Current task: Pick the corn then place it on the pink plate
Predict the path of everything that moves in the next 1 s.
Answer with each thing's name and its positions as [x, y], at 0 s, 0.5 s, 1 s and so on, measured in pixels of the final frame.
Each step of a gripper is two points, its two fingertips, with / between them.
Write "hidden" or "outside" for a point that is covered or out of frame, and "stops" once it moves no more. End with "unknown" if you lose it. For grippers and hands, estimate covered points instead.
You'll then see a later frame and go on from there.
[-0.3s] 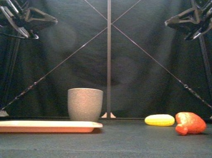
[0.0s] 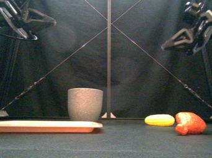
right gripper: [162, 47]/[163, 48] [160, 73]/[159, 73] [159, 98]/[155, 91]

